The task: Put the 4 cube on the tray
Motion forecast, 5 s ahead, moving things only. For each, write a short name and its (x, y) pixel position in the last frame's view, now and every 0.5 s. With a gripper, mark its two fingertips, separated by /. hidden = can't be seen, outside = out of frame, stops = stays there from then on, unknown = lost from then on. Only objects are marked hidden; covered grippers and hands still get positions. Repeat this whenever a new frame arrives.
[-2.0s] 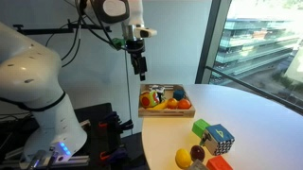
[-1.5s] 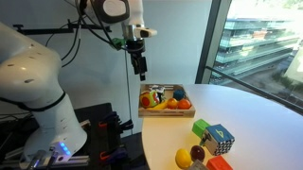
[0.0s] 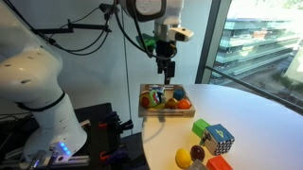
gripper: (166, 84)/(160, 74) (175, 94)/(168, 82) (183, 99)/(176, 87) (182, 99)/(175, 87) (184, 103)/(177, 90) (190, 110)/(183, 96) (200, 119)/(192, 104) (209, 127)/(200, 112) (216, 134)/(206, 118) (218, 138)/(207, 122) (220, 143)/(208, 126)

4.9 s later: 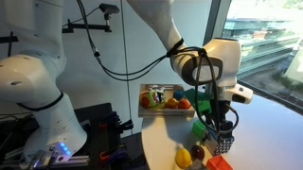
soft patterned cube with number 4: (218, 140) (219, 141) (221, 138) (224, 134) (223, 127) (214, 110) (204, 95) (192, 90) (189, 90) (186, 91) (182, 89)
gripper: (220, 142)/(208, 126) (219, 146)/(208, 129) (217, 146)/(210, 135) (217, 142)/(214, 138) (220, 125)/(218, 122) (216, 106)/(214, 104) (198, 93)/(197, 91) (186, 88)/(185, 87) (180, 88)/(179, 86) stops

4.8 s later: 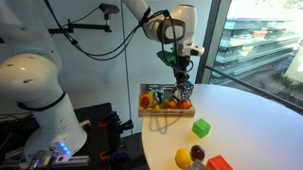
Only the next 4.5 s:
soft patterned cube with number 4: (184, 91) (181, 88) (178, 85) (176, 85) (174, 88) stops
gripper: (179, 88)/(178, 87) (176, 85)/(175, 84) (174, 82)/(172, 81) (172, 84)/(171, 83) (172, 86)/(168, 84) (174, 86)/(166, 81) (173, 87)/(165, 80) (166, 84)/(158, 76) (162, 79)/(155, 71) unknown

